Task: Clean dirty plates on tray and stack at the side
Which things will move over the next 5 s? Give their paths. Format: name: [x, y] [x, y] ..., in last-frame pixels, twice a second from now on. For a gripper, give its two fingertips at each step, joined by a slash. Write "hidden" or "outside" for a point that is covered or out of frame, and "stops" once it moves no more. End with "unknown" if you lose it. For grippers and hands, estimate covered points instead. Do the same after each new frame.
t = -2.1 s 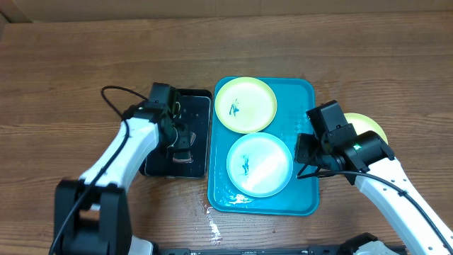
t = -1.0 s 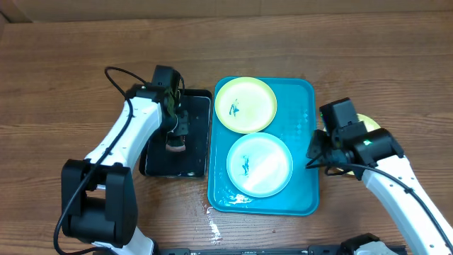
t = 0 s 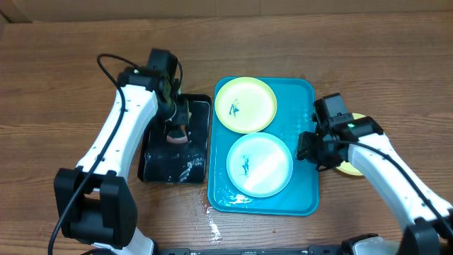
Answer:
green and pink sponge: [178, 129] [204, 126] [232, 137] [251, 151] [247, 155] [245, 159] [248, 166] [247, 161] [256, 157] [264, 163] [249, 158]
robot's left gripper: [176, 126]/[176, 126] [201, 122]/[202, 122] [231, 123]/[231, 123] [253, 151]/[253, 151] [246, 156]/[246, 156] [253, 152]/[253, 153] [258, 174]/[258, 174] [234, 159]/[234, 159] [261, 147]/[261, 147] [261, 174]/[261, 174] [237, 163]/[237, 163]
robot's right gripper: [296, 153]/[314, 158] [290, 163]/[301, 165] [295, 164]/[295, 164] stops

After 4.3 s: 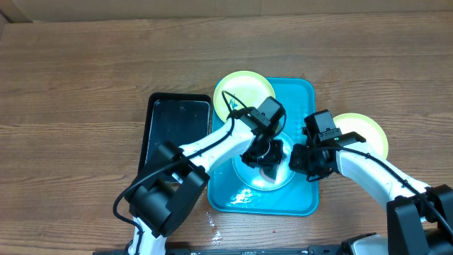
light blue plate: [264, 159] [264, 159] [264, 159] [264, 159] [264, 159] [269, 152] [196, 118] [185, 115] [176, 114] [180, 112] [180, 111]
green and pink sponge: [270, 166] [256, 161] [241, 155] [201, 147] [186, 156] [185, 154] [185, 154] hidden hidden hidden hidden
robot's left gripper: [273, 166]/[274, 166] [246, 170]/[246, 170] [237, 151]/[237, 151] [199, 144]/[199, 144] [172, 153]/[189, 150] [148, 129]/[187, 119] [102, 132]/[146, 113] [100, 141]/[144, 123] [104, 137]/[148, 119] [111, 130]/[154, 113] [77, 150]/[126, 131]
robot's right gripper: [295, 167]/[295, 167] [295, 167]/[295, 167] [295, 167]/[295, 167] [295, 167]/[295, 167] [295, 167]/[295, 167] [300, 151]/[300, 151] [232, 108]/[232, 108] [218, 109]/[218, 109] [213, 116]/[213, 116] stops

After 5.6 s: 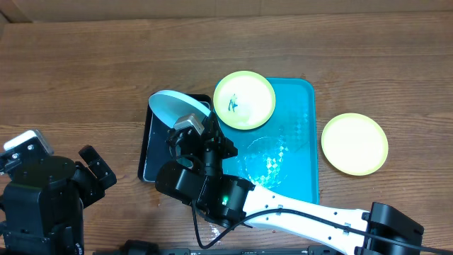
light blue plate: [180, 111] [173, 103] [237, 92] [347, 96] [368, 137] [355, 144] stops
yellow-green plate: [244, 100] [244, 100] [244, 100] [244, 100] [244, 100] [245, 100] [246, 100] [247, 100] [251, 115] [264, 140] [255, 158]
robot's left gripper: [38, 180]/[90, 150] [38, 180]/[90, 150] [37, 180]/[89, 150] [37, 180]/[89, 150] [37, 180]/[89, 150] [37, 180]/[89, 150] [37, 180]/[89, 150] [37, 180]/[89, 150] [37, 180]/[89, 150] [37, 180]/[89, 150] [57, 169]/[105, 141]
robot's right gripper: [216, 116]/[216, 115] [211, 110]/[211, 110] [249, 99]/[249, 99] [376, 122]/[376, 122] [388, 170]/[388, 170] [367, 136]/[381, 153] [290, 96]/[310, 100] [272, 99]/[286, 100] [282, 116]/[282, 116] [298, 145]/[298, 145] [281, 154]/[293, 159]

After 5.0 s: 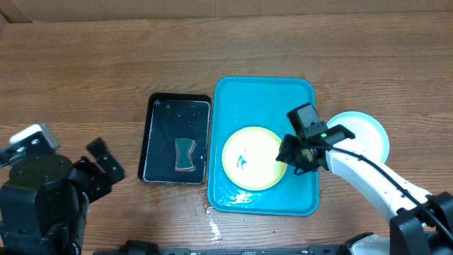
green and pink sponge: [185, 154] [185, 154] [185, 154] [185, 154] [185, 156] [185, 157] [185, 158] [183, 156] [181, 154] [181, 150] [190, 136]
robot's left gripper: [57, 169]/[105, 141] [138, 161]/[168, 151] [176, 161]/[184, 160] [179, 158]/[184, 157] [179, 158]/[187, 157] [170, 158]/[187, 155] [181, 156]/[183, 156] [182, 155]/[183, 154] [176, 148]/[176, 148] [173, 151]/[173, 151] [177, 117]/[177, 117]
robot's right gripper: [281, 154]/[293, 159] [287, 137]/[302, 142] [291, 146]/[309, 152] [292, 147]/[310, 153] [295, 146]/[312, 152] [307, 144]/[324, 151] [309, 145]/[326, 152] [306, 147]/[323, 154] [304, 143]/[322, 150] [298, 147]/[317, 153] [283, 153]/[300, 157]

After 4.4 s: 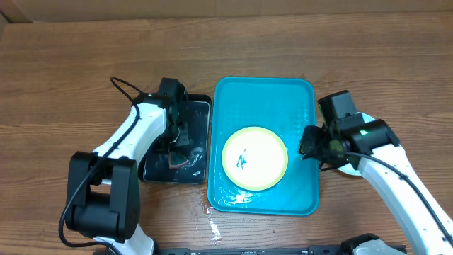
green and pink sponge: [179, 152] [188, 138] [197, 125] [228, 136] [243, 151] [249, 156] [255, 160] [258, 163] [261, 166] [256, 165] [238, 158]
robot's left gripper: [173, 147]/[173, 147] [173, 125]/[173, 125] [188, 114]/[188, 114] [237, 124]/[237, 124] [237, 148]/[237, 148] [242, 147]/[242, 147] [248, 164]/[248, 164] [227, 155]/[227, 155] [261, 153]/[261, 153] [252, 167]/[252, 167] [226, 157]/[227, 157]
robot's right gripper: [301, 145]/[319, 151] [284, 148]/[302, 152] [283, 159]/[289, 160] [285, 160]/[285, 161] stops

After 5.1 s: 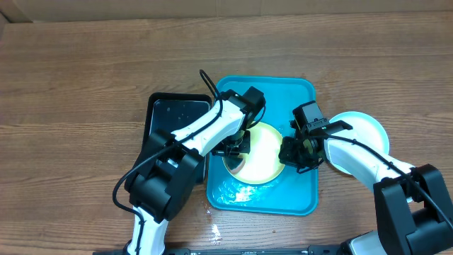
yellow-green plate: [254, 153] [254, 153] [254, 154] [254, 154] [254, 154] [255, 150] [257, 138] [223, 108] [180, 113] [177, 108] [182, 104]
green and pink sponge: [235, 157] [240, 159] [245, 162] [250, 164] [206, 144] [179, 137] [179, 150] [178, 154] stops
robot's left gripper: [226, 155]/[226, 155] [252, 140]/[252, 140] [266, 154]/[266, 154] [247, 161]/[247, 161] [215, 135]/[215, 135] [169, 140]/[170, 140] [154, 144]/[188, 135] [127, 133]/[168, 119] [122, 148]/[164, 134] [127, 146]/[168, 132] [96, 174]/[139, 151]
robot's right gripper: [285, 161]/[285, 161] [286, 160]/[286, 160] [287, 160]/[287, 160] [285, 161]/[285, 161] [285, 161]/[285, 161] [285, 161]/[285, 161] [292, 163]/[293, 163] [259, 107]/[260, 107] [220, 105]/[220, 105] [217, 105]/[217, 105] [219, 102]/[219, 102]

